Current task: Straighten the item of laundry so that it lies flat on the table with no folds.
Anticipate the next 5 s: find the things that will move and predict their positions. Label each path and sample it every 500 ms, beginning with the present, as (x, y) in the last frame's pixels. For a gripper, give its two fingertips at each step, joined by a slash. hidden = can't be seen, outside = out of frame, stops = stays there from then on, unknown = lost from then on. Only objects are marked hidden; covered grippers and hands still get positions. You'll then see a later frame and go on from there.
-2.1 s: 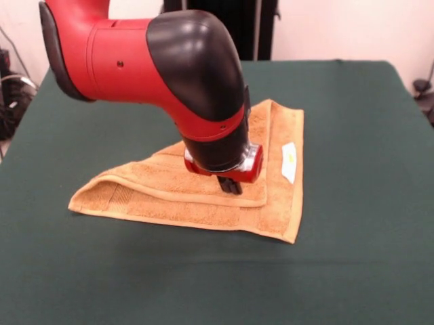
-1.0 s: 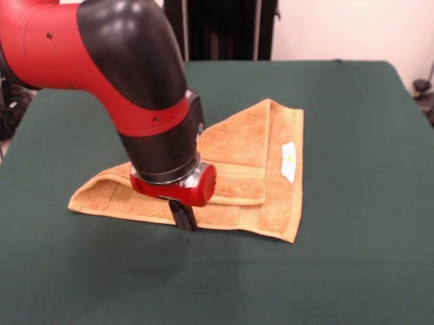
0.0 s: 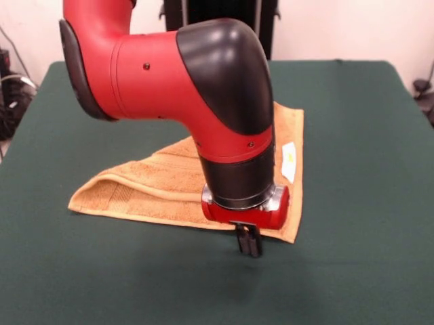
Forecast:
gripper: (255, 256)/(255, 256) (255, 260)/(255, 260) (285, 267)/(255, 261) (285, 268)/(255, 262) (295, 264)/(263, 258) (321, 227)/(286, 223) (332, 177)/(296, 175) (309, 180)/(277, 178) (299, 197)/(270, 194) (297, 209)/(270, 206) (278, 208)/(251, 204)

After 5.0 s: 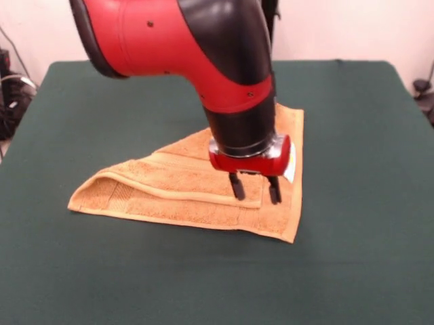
gripper: (275, 206)/(248, 202) (269, 197)/(241, 193) (282, 199)/(252, 196) (275, 213)/(246, 209) (271, 225)/(241, 221) (280, 218)/(251, 215) (292, 186)/(264, 184) (294, 173)/(268, 171) (269, 170)/(243, 169) (250, 172)/(224, 171) (281, 174)/(256, 174)

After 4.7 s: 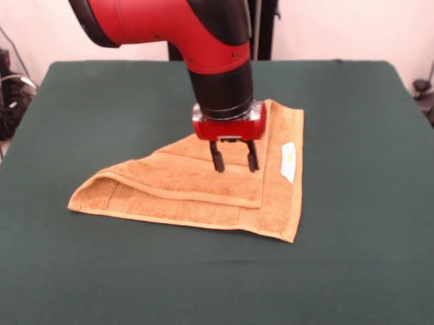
gripper: (253, 172)/(228, 172) (287, 175)/(262, 175) (296, 177)/(271, 177) (296, 177)/(270, 177) (292, 175)/(266, 175) (277, 163)/(252, 163) (262, 161)/(238, 161) (262, 163)/(237, 163) (261, 164)/(236, 163) (267, 165)/(242, 164) (268, 165)/(243, 164)

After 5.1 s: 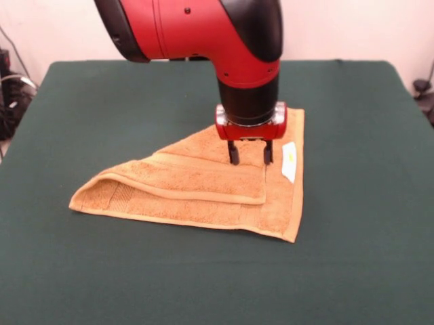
gripper: (268, 165)/(243, 164) (269, 165)/(244, 165) (270, 166)/(245, 165) (272, 166)/(247, 166) (276, 168)/(251, 168) (280, 170)/(255, 169) (285, 171)/(260, 171) (292, 170)/(267, 169) (291, 170)/(266, 169) stops

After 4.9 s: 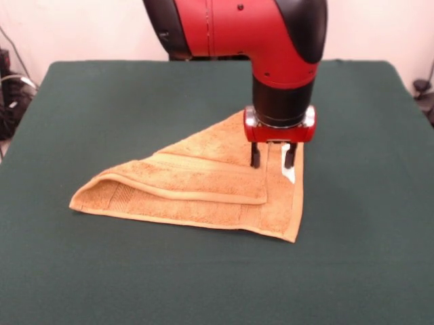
gripper: (289, 169)/(263, 168) (287, 169)/(262, 168) (285, 169)/(260, 167) (283, 168)/(259, 167) (263, 166)/(263, 166) (263, 165)/(263, 165) (268, 167)/(268, 167) (266, 168)/(266, 168) (269, 169)/(258, 168) (274, 170)/(249, 167) (274, 170)/(249, 168)

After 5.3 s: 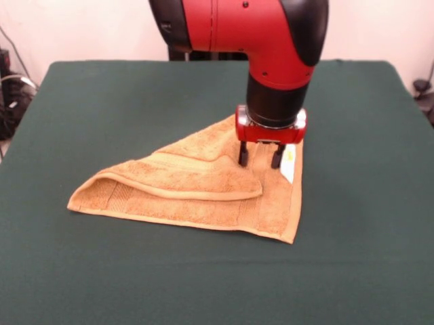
orange towel: (213, 179) (213, 179) (213, 179) (213, 179) (212, 179) (211, 179) (207, 178) (202, 176) (199, 170) (188, 163) (178, 158)
gripper: (274, 170)/(249, 168) (269, 171)/(253, 169) (259, 171)/(259, 171) (259, 171)/(259, 171) (258, 171)/(258, 171) (253, 169)/(253, 169) (241, 169)/(241, 169) (214, 159)/(214, 159) (187, 141)/(187, 141) (169, 122)/(169, 122) (142, 93)/(142, 93)

